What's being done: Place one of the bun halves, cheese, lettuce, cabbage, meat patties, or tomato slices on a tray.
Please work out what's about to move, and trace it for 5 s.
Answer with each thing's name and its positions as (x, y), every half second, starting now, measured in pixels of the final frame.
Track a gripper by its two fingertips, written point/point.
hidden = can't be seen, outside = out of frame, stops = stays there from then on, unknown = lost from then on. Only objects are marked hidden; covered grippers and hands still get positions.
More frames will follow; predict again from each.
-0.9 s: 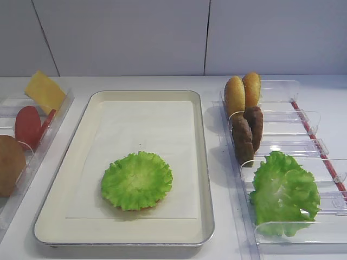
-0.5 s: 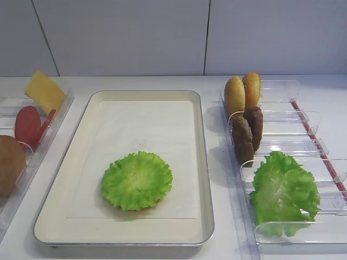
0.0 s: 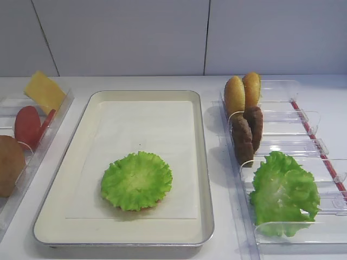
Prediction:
red tomato slice: (46, 125) (46, 125) (46, 125) (46, 125) (46, 122) (46, 107) (48, 100) (87, 143) (129, 167) (139, 171) (140, 174)
robot's left gripper: outside outside outside (20, 116)/(39, 118) (41, 120)/(58, 123) (40, 113)/(43, 113) (53, 75)/(56, 75) (64, 149)/(66, 149) (126, 158)/(128, 157) (134, 167)/(136, 166) (132, 172)/(134, 170)

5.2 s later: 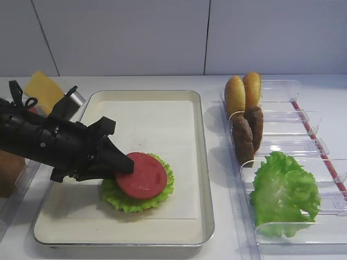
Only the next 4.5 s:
robot's left gripper: (128, 174)/(135, 169) (125, 178)/(134, 170) (108, 176)/(119, 171) (67, 134)/(80, 132) outside outside outside outside outside outside

